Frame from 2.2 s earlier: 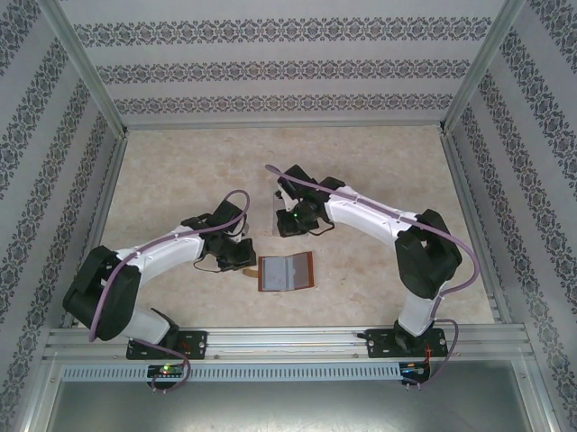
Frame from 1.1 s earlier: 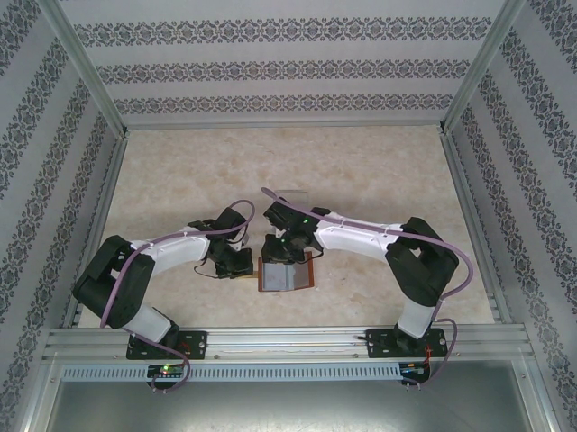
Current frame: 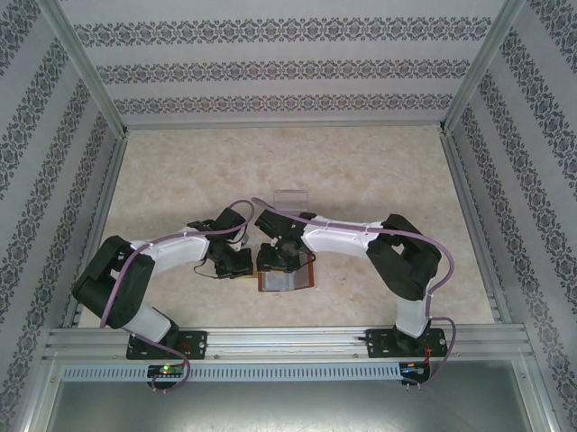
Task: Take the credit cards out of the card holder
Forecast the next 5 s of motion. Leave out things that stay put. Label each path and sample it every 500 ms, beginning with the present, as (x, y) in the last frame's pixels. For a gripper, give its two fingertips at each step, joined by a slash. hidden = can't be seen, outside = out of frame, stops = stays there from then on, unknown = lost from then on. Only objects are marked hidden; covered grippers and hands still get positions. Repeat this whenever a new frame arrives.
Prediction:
robot's left gripper: (249, 272)/(250, 272) (249, 272)/(250, 272) (249, 272)/(250, 272) (249, 273)/(250, 272) (250, 273)/(251, 273) (250, 273)/(251, 272) (251, 272)/(252, 272) (256, 262)/(258, 262) (268, 265)/(269, 265) stops
robot's right gripper: (262, 269)/(274, 269) (271, 268)/(286, 267) (282, 268)/(296, 266) (285, 268)/(288, 268) (286, 270)/(288, 269) (297, 269)/(303, 268) (306, 267)/(314, 265) (305, 263)/(314, 261) (295, 263)/(303, 262) (286, 266)/(291, 266) (282, 266)/(286, 266)

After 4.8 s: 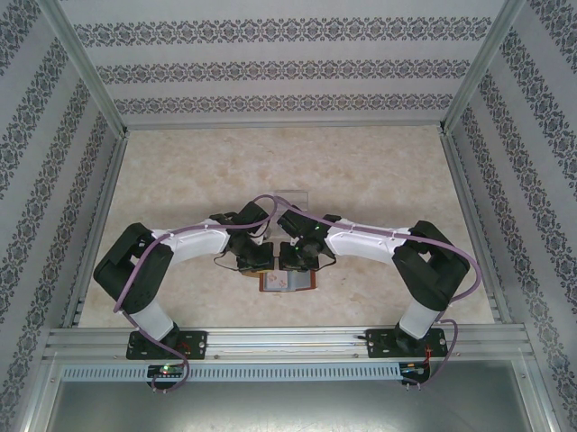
white card with pink pattern: (277, 274) (277, 274) (277, 274) (279, 274) (279, 274) (279, 274) (279, 274) (279, 274) (279, 274) (282, 273) (289, 273)
robot's right gripper: (283, 267)/(287, 267) (282, 266)/(287, 267) (281, 267)/(286, 268) (282, 267)/(289, 267) (288, 268)/(294, 268) (285, 265)/(291, 266) (285, 267)/(291, 268) (285, 268)/(289, 269) (287, 268)/(288, 268) (288, 266)/(289, 266) (298, 265)/(299, 265)

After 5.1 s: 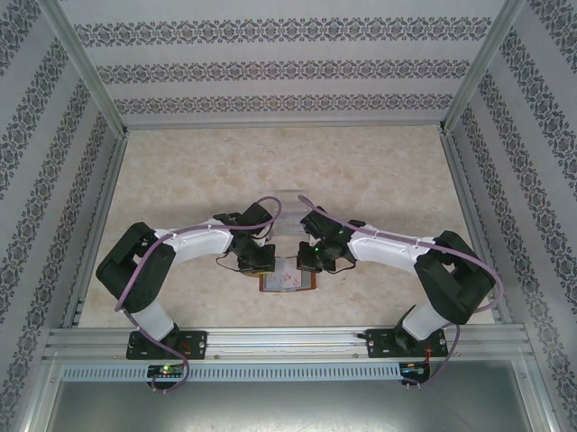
white card with pink pattern: (291, 273) (297, 274) (296, 272) (296, 271) (296, 270) (297, 268) (298, 266) (301, 262) (309, 255) (312, 243) (311, 228)
robot's left gripper: (271, 269)/(272, 269) (271, 269)/(272, 269) (270, 269)/(272, 269) (269, 269)/(271, 269) (269, 269)/(271, 269) (268, 270)/(270, 269) (267, 268)/(269, 268) (265, 269)/(267, 269) (262, 274)/(265, 274) (258, 275)/(261, 274) (253, 272)/(256, 271)
robot's right gripper: (300, 266)/(300, 266) (304, 266)/(305, 266) (301, 262)/(301, 262) (292, 263)/(295, 263) (291, 265)/(294, 265) (293, 265)/(294, 265) (295, 261)/(296, 261) (294, 258)/(295, 257) (304, 256)/(305, 256) (308, 242)/(308, 242) (306, 224)/(306, 224)

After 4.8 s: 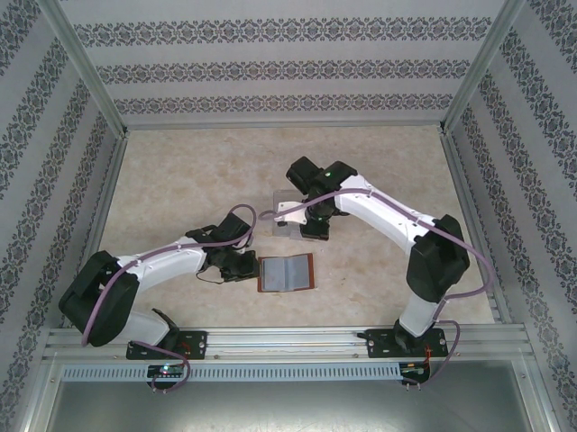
white card with pink pattern: (314, 236) (307, 215) (299, 204) (295, 202) (293, 206) (292, 208) (292, 208) (292, 208) hidden hidden (292, 208)
robot's left gripper: (255, 273)/(258, 273) (251, 270)/(254, 269) (249, 268)/(252, 267) (248, 266)/(250, 265) (246, 265)/(249, 264) (246, 265)/(249, 264) (251, 259)/(254, 258) (255, 254)/(258, 253) (256, 255)/(259, 254) (261, 259)/(263, 258) (259, 266)/(260, 266)
robot's right gripper: (308, 232)/(308, 232) (302, 213)/(302, 212) (298, 200)/(298, 200) (294, 199)/(294, 199) (294, 208)/(294, 207) (295, 206)/(295, 203) (296, 200)/(297, 196) (295, 206)/(296, 205) (291, 223)/(291, 223) (287, 248)/(287, 248) (273, 253)/(273, 253)

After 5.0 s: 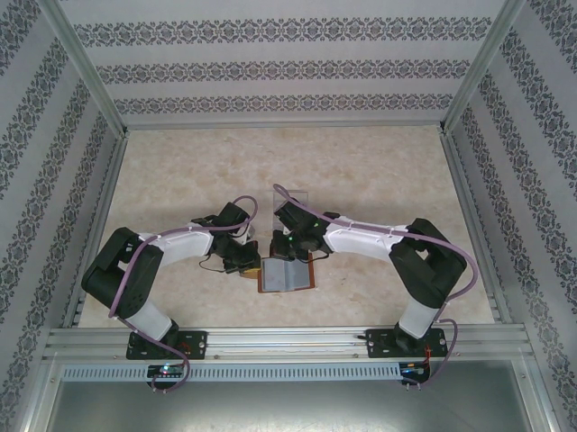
robot's left gripper: (259, 266)/(260, 266) (260, 266)/(260, 266) (259, 266)/(260, 266) (259, 266)/(260, 266) (259, 266)/(260, 266) (259, 266)/(260, 266) (259, 266)/(260, 266) (260, 266)/(260, 266) (259, 266)/(259, 266) (265, 262)/(266, 262) (271, 268)/(271, 268)
robot's right gripper: (272, 254)/(273, 254) (265, 264)/(269, 265) (265, 269)/(273, 270) (274, 269)/(285, 269) (284, 268)/(296, 267) (288, 267)/(289, 267) (292, 268)/(293, 268) (301, 271)/(306, 270) (305, 272)/(313, 271) (303, 268)/(312, 267) (287, 267)/(293, 267)

